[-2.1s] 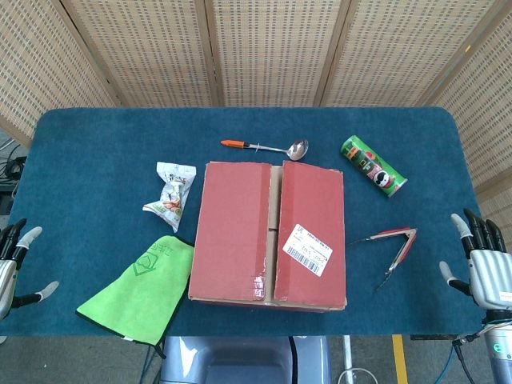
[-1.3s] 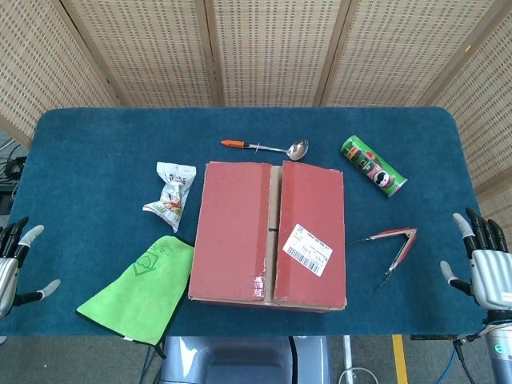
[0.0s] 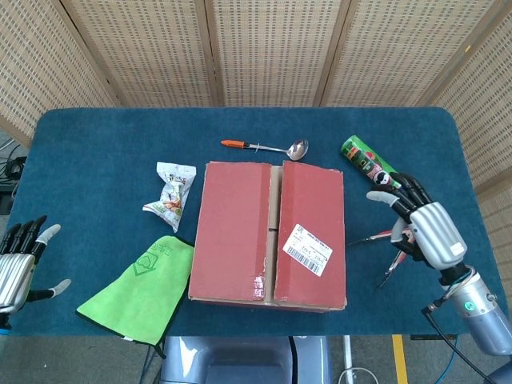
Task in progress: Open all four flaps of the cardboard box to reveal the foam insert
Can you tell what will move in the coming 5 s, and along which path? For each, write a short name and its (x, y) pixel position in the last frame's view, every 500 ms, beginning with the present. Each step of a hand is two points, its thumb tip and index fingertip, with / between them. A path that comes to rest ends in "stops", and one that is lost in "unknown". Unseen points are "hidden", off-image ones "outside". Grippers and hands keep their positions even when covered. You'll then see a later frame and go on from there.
red cardboard box: (269, 235) (269, 235) (269, 235) (269, 235) (269, 235) (269, 235) (269, 235) (269, 234) (277, 234) (290, 236) (293, 238)
left robot hand: (70, 281)/(59, 226) (74, 280)/(65, 226) (75, 278)/(68, 224) (74, 278)/(66, 224) (75, 279)/(67, 226) (75, 279)/(66, 225) (75, 277)/(66, 223) (76, 276)/(68, 222) (77, 277)/(69, 222) (78, 277)/(71, 222) (87, 275)/(84, 219)
right robot hand: (399, 222)/(368, 195) (341, 216)/(306, 203) (298, 225)/(271, 221) (291, 228)/(270, 228) (292, 228)/(274, 229) (293, 225)/(279, 228) (303, 221)/(289, 223) (327, 212)/(312, 213) (358, 201)/(343, 200) (388, 193)/(374, 192) (411, 196)/(394, 184)

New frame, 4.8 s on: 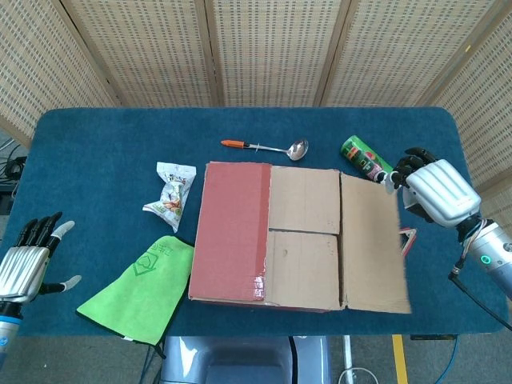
red cardboard box: (298, 238) (286, 238) (284, 238) (284, 238) (284, 238) (284, 238) (284, 238) (284, 238) (284, 237) (283, 235) (278, 233)
left robot hand: (80, 277)/(74, 222) (99, 273)/(100, 213) (126, 269)/(141, 208) (165, 239)/(195, 209) (210, 236)/(245, 222) (251, 243)/(280, 236) (262, 246)/(288, 240) (257, 240)/(277, 234) (250, 233)/(266, 229) (229, 223)/(246, 221) (193, 219)/(210, 208)
right robot hand: (405, 192)/(390, 191) (421, 201)/(400, 173) (441, 216)/(427, 178) (449, 233)/(440, 193) (456, 239)/(448, 199) (463, 241)/(456, 201) (470, 242)/(464, 202) (471, 242)/(465, 201) (470, 240)/(464, 199) (466, 238)/(460, 196) (459, 235)/(452, 194)

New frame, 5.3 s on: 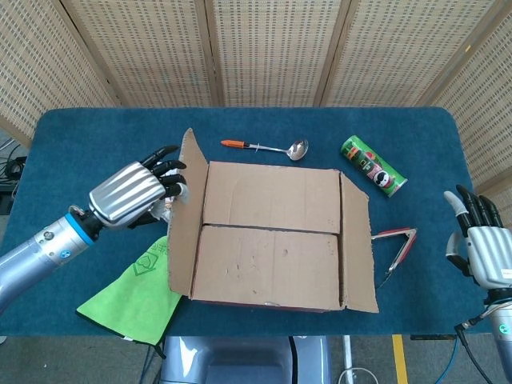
red cardboard box: (272, 231) (247, 232) (260, 237) (261, 237) (262, 237) (262, 237) (262, 237) (262, 237) (262, 236) (262, 228) (263, 219)
left robot hand: (169, 219)/(186, 200) (134, 216)/(151, 210) (149, 226)/(167, 193) (178, 227)/(196, 182) (206, 227)/(227, 182) (222, 228)/(245, 184) (227, 227)/(248, 179) (220, 214)/(240, 158) (215, 188)/(230, 127) (223, 157)/(230, 98) (231, 146)/(235, 87)
right robot hand: (454, 234)/(446, 193) (454, 234)/(446, 193) (454, 238)/(446, 198) (453, 241)/(445, 202) (456, 242)/(448, 203) (463, 242)/(456, 203) (466, 244)/(459, 204) (467, 244)/(461, 204) (469, 244)/(463, 204) (475, 245)/(470, 205) (481, 247)/(477, 206)

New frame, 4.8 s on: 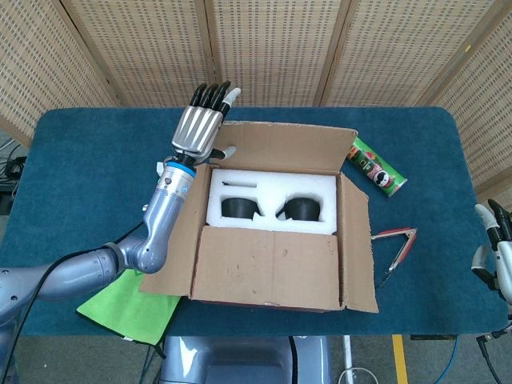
red cardboard box: (263, 221) (263, 215) (262, 232) stops
left robot hand: (234, 149)/(239, 90) (226, 141)/(229, 82) (226, 157)/(228, 117) (228, 188)/(227, 172) (235, 217)/(231, 204) (237, 237)/(233, 221) (238, 242)/(234, 226) (233, 243)/(234, 229) (223, 251)/(236, 244) (207, 273)/(233, 280) (186, 306)/(218, 325)
right robot hand: (482, 246)/(477, 206) (481, 247)/(476, 206) (477, 247)/(472, 207) (473, 248)/(467, 208) (475, 250)/(470, 210) (477, 250)/(472, 210) (478, 250)/(472, 210) (473, 249)/(468, 209) (468, 248)/(462, 208) stops

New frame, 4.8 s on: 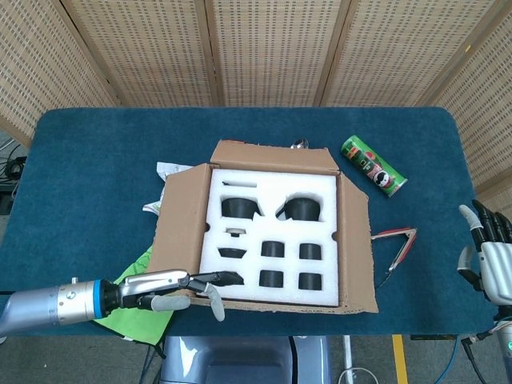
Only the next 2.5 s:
red cardboard box: (262, 230) (262, 236) (262, 247) (262, 254) stops
left robot hand: (190, 302)/(221, 319) (182, 314)/(213, 334) (179, 330)/(210, 356) (181, 323)/(210, 341) (175, 302)/(199, 304) (142, 266)/(156, 249)

